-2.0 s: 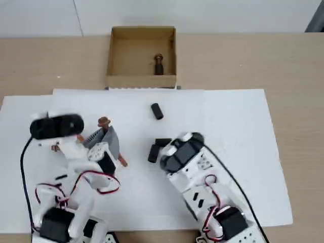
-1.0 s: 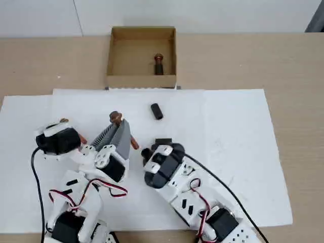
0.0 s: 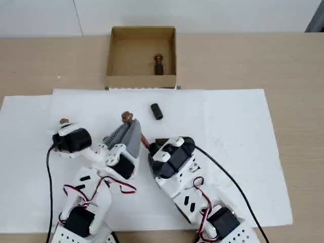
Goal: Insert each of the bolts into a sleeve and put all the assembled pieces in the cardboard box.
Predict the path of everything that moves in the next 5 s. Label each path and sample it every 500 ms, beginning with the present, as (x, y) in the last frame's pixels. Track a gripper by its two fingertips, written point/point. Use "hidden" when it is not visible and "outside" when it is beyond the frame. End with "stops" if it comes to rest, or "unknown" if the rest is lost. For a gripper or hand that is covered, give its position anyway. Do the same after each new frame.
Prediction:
copper bolt: (137, 131) (144, 140) (150, 148) (154, 154) (155, 157) (155, 160) hidden (176, 147) (172, 122) (159, 90) hidden
black sleeve: (155, 151) hidden hidden hidden hidden hidden hidden (175, 145) (172, 121) (152, 78) (135, 54)
left gripper: (127, 122)/(136, 119) (134, 131)/(143, 129) (141, 140)/(151, 138) (146, 146)/(155, 145) (145, 147)/(155, 149) (140, 142)/(154, 146) (122, 131)/(137, 134) (101, 128)/(105, 128) (90, 130)/(94, 130) stops
right gripper: (149, 155)/(159, 148) (149, 155)/(159, 148) (149, 156)/(159, 149) (149, 156)/(159, 149) (149, 157)/(159, 150) (150, 158)/(159, 151) (156, 154)/(166, 148) (168, 146)/(179, 141) (164, 122)/(176, 118) (145, 80)/(156, 74) (130, 56)/(139, 51)

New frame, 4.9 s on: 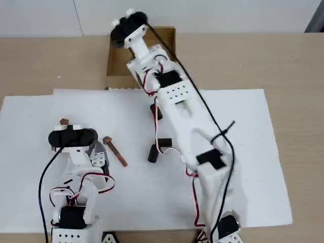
black sleeve: (135, 54) hidden hidden hidden hidden hidden (148, 69) stops
left gripper: (90, 130)/(94, 130) (90, 130)/(94, 130) (90, 130)/(94, 130) (86, 129)/(90, 129) (83, 129)/(87, 129) stops
right gripper: (130, 55)/(139, 50) (131, 61)/(140, 55) (132, 67)/(141, 61) (137, 69)/(146, 63) (141, 71)/(150, 65) (143, 72)/(153, 67) (143, 74)/(154, 68) (144, 74)/(155, 69) (145, 76)/(155, 71) (164, 75)/(174, 70) (192, 93)/(202, 91)

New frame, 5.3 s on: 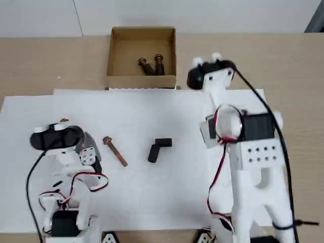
copper bolt: (74, 132) hidden hidden (74, 132) (74, 132) (74, 132) (74, 132) (82, 129) (94, 122) (107, 116) (108, 122)
left gripper: (82, 132)/(86, 132) (73, 115)/(78, 114) (63, 116)/(74, 112) (55, 127)/(72, 118) (58, 136)/(75, 123) (63, 137)/(74, 127) (65, 134)/(72, 128) (75, 129)/(82, 124) (89, 122)/(97, 119) (102, 115)/(112, 114) (104, 120)/(114, 117)
right gripper: (212, 109)/(222, 108) (208, 124)/(218, 122) (213, 129)/(223, 127) (219, 129)/(229, 128) (218, 130)/(228, 129) (218, 131)/(228, 130) (218, 130)/(228, 129) (220, 131)/(231, 130) (224, 133)/(234, 131) (227, 134)/(237, 132) (205, 132)/(216, 129)

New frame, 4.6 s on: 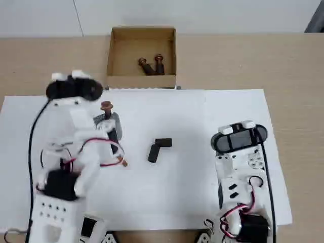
copper bolt: (108, 115) (108, 124) (113, 125) (120, 124) (126, 125) (133, 126) (139, 127) (140, 127) (141, 128) (145, 137) (150, 148)
black sleeve: hidden (207, 128) (180, 131) (160, 139) (160, 140) (159, 141) (158, 142) (158, 142) (156, 145) hidden hidden
left gripper: (104, 114)/(114, 113) (104, 120)/(114, 118) (107, 120)/(117, 117) (110, 119)/(120, 115) (116, 120)/(126, 115) (123, 120)/(133, 116) (128, 121)/(139, 116) (129, 121)/(140, 117) (131, 121)/(142, 118) (135, 129)/(147, 126) (141, 139)/(152, 137)
right gripper: (227, 134)/(238, 132) (202, 132)/(213, 128) (175, 136)/(186, 130) (155, 144)/(167, 137) (154, 145)/(166, 138) (153, 146)/(165, 138) (152, 146)/(164, 139) (152, 146)/(164, 139) (150, 148)/(162, 140) (149, 150)/(160, 142) (148, 151)/(159, 143)

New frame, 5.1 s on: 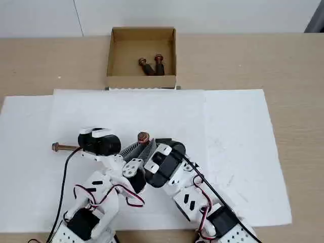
copper bolt: (150, 150) (155, 152) (159, 151) (165, 148) (183, 141) (185, 134) (174, 99) (150, 65) hidden hidden hidden
black sleeve: hidden (154, 149) (158, 149) (164, 145) (183, 140) (184, 133) (174, 99) (150, 62) (150, 55) hidden hidden
left gripper: (142, 141)/(153, 139) (144, 141)/(154, 144) (132, 136)/(160, 140) (98, 122)/(105, 123) (87, 129)/(92, 129) stops
right gripper: (148, 151)/(158, 143) (150, 151)/(160, 143) (152, 149)/(162, 142) (156, 146)/(168, 139) (176, 140)/(188, 136) (178, 133)/(190, 130) (167, 100)/(178, 95) (145, 65)/(155, 59) (146, 59)/(155, 54) (147, 63)/(156, 58) (151, 63)/(161, 58)

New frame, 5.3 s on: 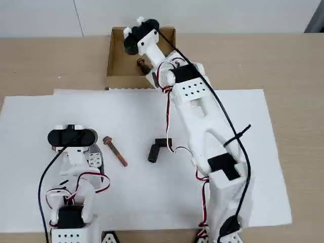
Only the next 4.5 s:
left gripper: (89, 130)/(93, 130) (89, 130)/(93, 130) (89, 130)/(93, 130) (89, 130)/(93, 130) (89, 130)/(93, 130) (89, 130)/(93, 130) (89, 130)/(93, 130) (89, 130)/(93, 130) (89, 130)/(93, 130) (82, 131)/(86, 131)
right gripper: (156, 66)/(166, 61) (162, 73)/(172, 68) (160, 84)/(173, 77) (160, 115)/(170, 107) (160, 136)/(167, 126) (161, 141)/(166, 131) (162, 146)/(165, 135) (163, 145)/(166, 135) (175, 127)/(179, 118) (205, 117)/(213, 111)

